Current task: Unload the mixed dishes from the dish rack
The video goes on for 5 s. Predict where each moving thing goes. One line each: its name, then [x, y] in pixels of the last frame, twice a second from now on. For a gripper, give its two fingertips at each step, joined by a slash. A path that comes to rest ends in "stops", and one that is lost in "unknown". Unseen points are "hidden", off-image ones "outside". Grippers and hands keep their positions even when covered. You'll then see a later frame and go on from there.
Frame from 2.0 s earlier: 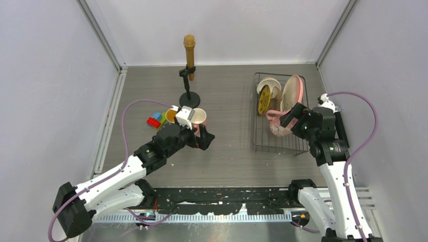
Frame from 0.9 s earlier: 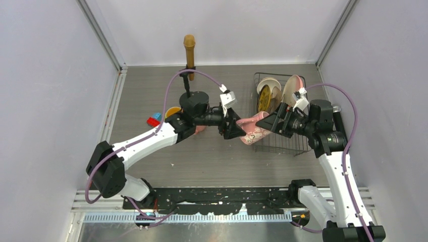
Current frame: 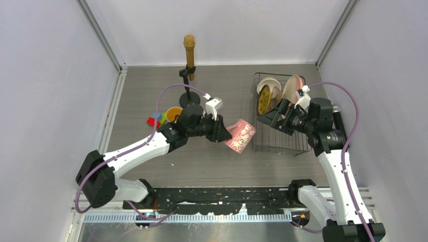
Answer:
pink patterned mug: [240, 136] [229, 135] [218, 135] [213, 135] [217, 136] [219, 137] [227, 145] [230, 145] [226, 133] [221, 120] [216, 109]
robot's left gripper: [230, 135]/[232, 136] [214, 136]/[217, 136] [204, 133]/[207, 132] [208, 134]/[211, 132] [212, 136]/[215, 134] [213, 134]/[216, 132] [210, 132]/[224, 121] [199, 125]/[216, 118] [170, 128]/[189, 122] [162, 130]/[181, 123] [160, 130]/[179, 124]
robot's right gripper: [259, 118]/[271, 125] [262, 115]/[275, 122] [239, 134]/[257, 129] [218, 148]/[234, 135] [222, 144]/[235, 133] [227, 140]/[231, 136] [232, 138]/[232, 137] [236, 137]/[236, 137] [234, 124]/[235, 124] [230, 108]/[231, 108] [224, 100]/[224, 100]

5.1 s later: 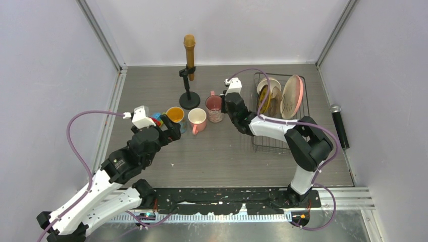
robot's left gripper: [160, 130]/[179, 124] [161, 131]/[180, 125] [162, 131]/[182, 125] [166, 130]/[186, 125] [170, 131]/[190, 128] stops
robot's right gripper: [223, 100]/[224, 100] [217, 99]/[225, 98] [220, 89]/[240, 90] [265, 87]/[286, 93] [295, 87]/[314, 97] [294, 91]/[308, 97] [290, 92]/[300, 95] [295, 93]/[300, 94] stops

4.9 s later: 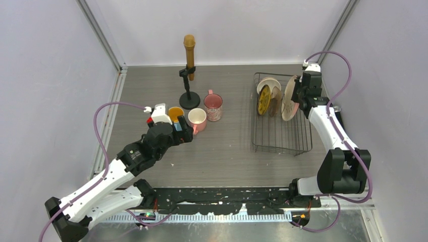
pink and cream plate: [291, 98] [292, 93] [297, 86] [290, 79] [258, 90] [236, 111] [230, 114] [224, 115] [221, 115] [219, 116] [219, 120]
robot's left gripper: [173, 131]/[192, 128] [173, 131]/[192, 128] [173, 131]/[193, 129] [174, 132]/[194, 129] [178, 131]/[197, 129] [188, 128]/[200, 122] [200, 123]/[207, 118] [204, 121]/[208, 118] [206, 120]/[208, 119] [207, 119]/[207, 119] [207, 123]/[207, 122]
robot's right gripper: [295, 94]/[299, 95] [297, 89]/[301, 89] [303, 83]/[307, 84] [299, 76]/[303, 77] [269, 81]/[272, 82] [245, 102]/[247, 102] [241, 103]/[242, 104] [233, 105]/[234, 105] [230, 104]/[231, 105] stops

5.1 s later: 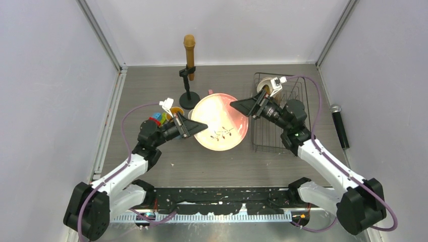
pink and cream plate: [219, 122] [214, 138] [210, 154] [208, 158] [209, 158] [208, 159] stops
robot's left gripper: [206, 125]/[207, 125] [201, 140]/[202, 139] [198, 155]/[200, 154] [196, 159]/[198, 158] [197, 159]/[198, 158] [195, 162]/[197, 160] [191, 166]/[196, 162] [190, 166]/[200, 159] [186, 166]/[198, 158] [178, 163]/[193, 156] [174, 142]/[189, 136]
robot's right gripper: [231, 103]/[237, 104] [247, 98]/[258, 99] [246, 101]/[258, 103] [247, 103]/[260, 105] [248, 104]/[262, 106] [251, 105]/[265, 107] [251, 105]/[265, 107] [252, 106]/[267, 108] [252, 106]/[267, 109] [253, 107]/[269, 111] [263, 104]/[280, 111]

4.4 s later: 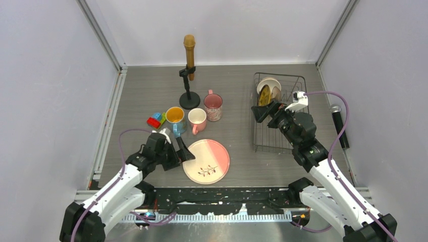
translucent brownish glass plate: [275, 102] [275, 102] [275, 102] [275, 102] [275, 102] [275, 102] [275, 101] [275, 101] [276, 97] [267, 88] [270, 86]
robot's left gripper: [179, 164]/[194, 157] [175, 146]/[189, 140] [166, 129]/[182, 125] [163, 129]/[179, 125] stops
robot's right gripper: [253, 107]/[268, 110] [261, 105]/[278, 111] [268, 99]/[287, 108] [280, 95]/[297, 104] [277, 95]/[289, 100] [276, 96]/[284, 98] [276, 97]/[281, 99] [277, 97]/[282, 98] [281, 94]/[285, 94] [282, 85]/[282, 85] [290, 83]/[292, 83]

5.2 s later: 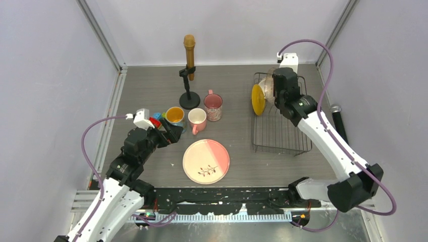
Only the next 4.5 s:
translucent brownish glass plate: [272, 86] [235, 105] [219, 117] [218, 122] [216, 128] [212, 135] [208, 151] [207, 165] stops
robot's left gripper: [166, 132]/[182, 127] [178, 129]/[192, 125] [193, 129]/[203, 125] [197, 129]/[204, 126] [204, 129]/[205, 129] [201, 136]/[202, 135] [197, 153]/[199, 153] [196, 166]/[198, 166] [194, 166]/[198, 165] [188, 167]/[197, 165]
robot's right gripper: [283, 84]/[285, 84] [243, 104]/[244, 104] [226, 116]/[227, 115] [222, 121]/[223, 121] [224, 124]/[225, 124] [233, 116]/[248, 116] [261, 111]/[279, 116] [262, 112]/[280, 118] stops

